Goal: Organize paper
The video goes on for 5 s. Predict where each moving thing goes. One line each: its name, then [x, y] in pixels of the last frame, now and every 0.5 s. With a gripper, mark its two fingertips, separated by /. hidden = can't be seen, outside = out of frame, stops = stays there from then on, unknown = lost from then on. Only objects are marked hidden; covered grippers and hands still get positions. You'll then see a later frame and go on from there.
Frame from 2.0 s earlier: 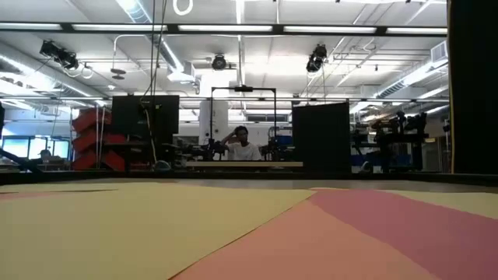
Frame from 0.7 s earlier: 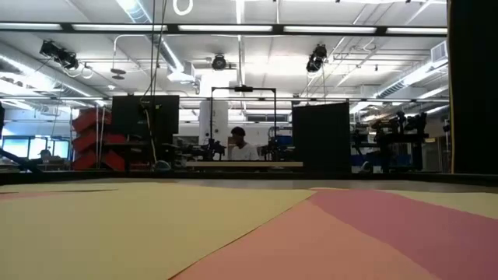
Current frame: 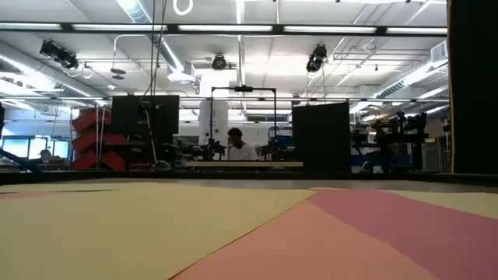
large yellow paper sheet: [124, 219] [124, 219] [124, 219] [124, 219] [124, 219] [124, 219] [127, 219] [129, 219] [132, 219] [140, 217] [140, 217]
orange paper sheet: [253, 241] [253, 241] [253, 241] [253, 241] [253, 241] [253, 241] [252, 237] [250, 233] [249, 228] [253, 223] [253, 223]
pink paper sheet: [412, 226] [412, 226] [412, 226] [412, 226] [412, 226] [412, 226] [408, 223] [402, 219] [397, 215] stops
second yellow paper sheet: [447, 202] [447, 202] [447, 202] [447, 202] [447, 202] [447, 202] [445, 201] [441, 200] [437, 199] stops
robot's right gripper: outside outside [261, 24]/[262, 25] [248, 77]/[250, 79] [275, 150]/[277, 153] [265, 134]/[265, 137] [265, 195]/[266, 188] [264, 193]/[267, 190] [266, 193]/[268, 191] [251, 159]/[254, 159] [268, 171]/[276, 169]

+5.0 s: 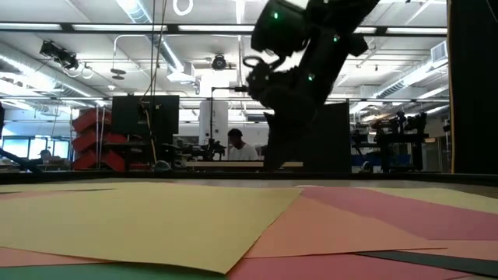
large yellow paper sheet: [140, 217] [134, 218] [131, 219] [131, 219] [131, 219] [129, 219] [125, 221] [121, 218] [118, 215] [118, 212] [127, 210]
orange paper sheet: [253, 223] [248, 225] [245, 226] [245, 226] [245, 226] [244, 227] [242, 230] [223, 233] [199, 235] [173, 234] [171, 233]
pink paper sheet: [395, 213] [394, 214] [393, 215] [393, 215] [393, 215] [394, 215] [396, 217] [397, 223] [398, 230] [393, 233] [393, 233]
second yellow paper sheet: [434, 198] [434, 198] [434, 198] [434, 198] [434, 198] [435, 199] [436, 200] [439, 201] [444, 203] stops
robot's left gripper: outside outside outside outside outside [173, 53]/[173, 53] [162, 149]/[162, 149] [162, 187]/[162, 187] [170, 199]/[170, 199] stops
robot's right gripper: [268, 171]/[276, 169] [278, 187]/[285, 186] [271, 183]/[279, 184] [268, 182]/[277, 183] [269, 182]/[277, 183] [277, 184]/[283, 188] [277, 185]/[283, 189] [281, 184]/[286, 190] [277, 177]/[281, 188] [257, 151]/[260, 171] [277, 144]/[275, 171]

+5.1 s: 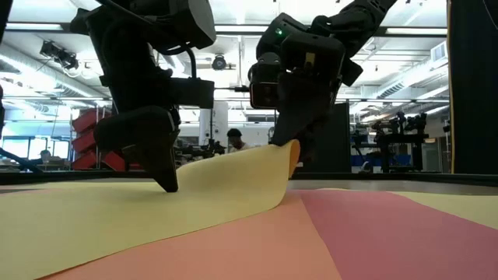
large yellow paper sheet: [128, 209] [121, 208] [113, 180] [109, 168] [109, 164] [108, 164] [106, 159] [113, 146] [114, 182] [116, 207] [117, 204]
robot's right gripper: [276, 144]/[275, 171] [296, 137]/[292, 167] [285, 144]/[285, 170] [256, 140]/[261, 163] [253, 141]/[257, 162] [254, 141]/[259, 165] [260, 152]/[267, 172] [251, 124]/[252, 155] [251, 105]/[249, 145] [252, 126]/[256, 157] [265, 144]/[270, 164]

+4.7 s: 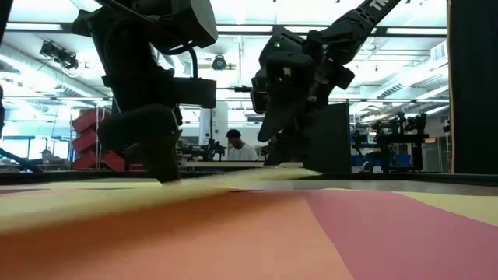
large yellow paper sheet: [117, 201] [117, 207] [117, 214] [117, 216] [122, 213] [127, 209] [124, 209] [123, 207] [128, 200] [140, 202] [152, 206]
orange paper sheet: [177, 233] [177, 233] [177, 233] [177, 233] [182, 234] [184, 235] [184, 235] [184, 235] [184, 235] [175, 234] [167, 233]
robot's left gripper: [171, 201]/[171, 201] [170, 202]/[170, 202] [172, 201]/[172, 201] [173, 201]/[173, 201] [177, 201]/[177, 201] [177, 201]/[177, 201] [177, 201]/[177, 201] [176, 201]/[176, 201] [177, 200]/[177, 200] [194, 129]/[194, 129] [194, 56]/[195, 56]
robot's right gripper: [261, 141]/[267, 164] [281, 160]/[286, 177] [282, 165]/[288, 183] [281, 177]/[289, 194] [277, 166]/[283, 188] [256, 133]/[258, 164] [258, 122]/[259, 155] [251, 136]/[253, 161] [250, 151]/[250, 151] [253, 158]/[253, 158] [254, 162]/[254, 162]

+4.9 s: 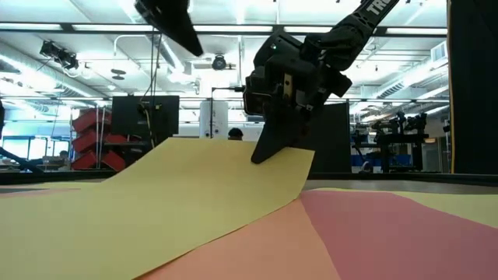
large yellow paper sheet: [152, 206] [151, 206] [150, 206] [151, 206] [151, 206] [151, 206] [149, 200] [176, 186] [206, 173] [243, 169] [292, 168]
robot's left gripper: [200, 56]/[200, 56] [170, 84]/[175, 75] [148, 120]/[152, 111] [147, 158]/[151, 144] [159, 158]/[164, 144] [169, 162]/[171, 151] [182, 132]/[182, 132] [202, 101]/[202, 101] [213, 99]/[213, 99] [226, 93]/[226, 93] [221, 102]/[221, 102]
robot's right gripper: [254, 162]/[254, 162] [252, 165]/[252, 165] [252, 167]/[252, 167] [252, 168]/[252, 168] [252, 168]/[252, 168] [252, 168]/[252, 168] [247, 162]/[247, 162] [244, 141]/[244, 141] [258, 127]/[258, 127] [268, 136]/[268, 136] [299, 149]/[299, 149]

